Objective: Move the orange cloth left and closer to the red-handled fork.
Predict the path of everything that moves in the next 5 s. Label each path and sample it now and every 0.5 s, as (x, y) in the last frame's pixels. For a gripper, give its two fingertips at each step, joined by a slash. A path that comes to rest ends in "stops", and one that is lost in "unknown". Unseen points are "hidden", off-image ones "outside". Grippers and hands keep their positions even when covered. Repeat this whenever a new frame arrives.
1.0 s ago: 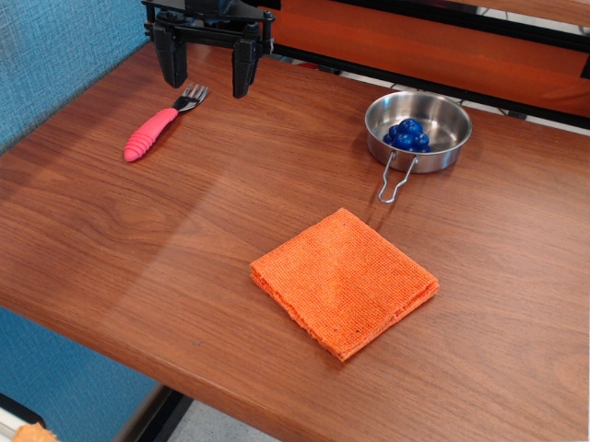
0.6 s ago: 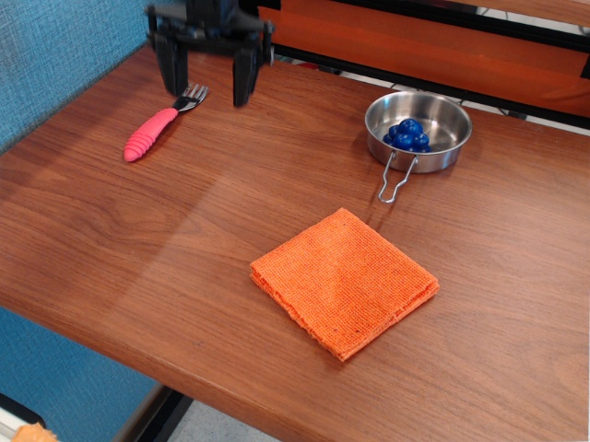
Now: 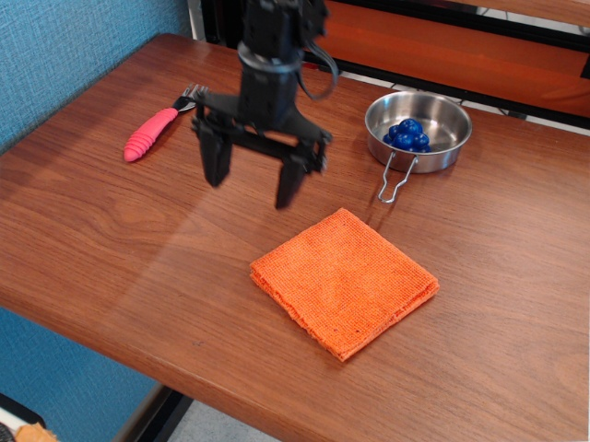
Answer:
orange cloth: (344, 281) (344, 281) (345, 279) (324, 268) (262, 239) (196, 209) (167, 202) (147, 202) (136, 202) stops
black robot gripper: (215, 185)/(281, 207) (280, 259)/(343, 292) (304, 278)/(362, 314) (292, 277)/(348, 309) (233, 250)/(288, 277) (170, 221)/(223, 241) (143, 195)/(197, 215) (124, 170)/(180, 190) (124, 136)/(179, 156) (169, 123)/(231, 145) (222, 134)/(289, 158)

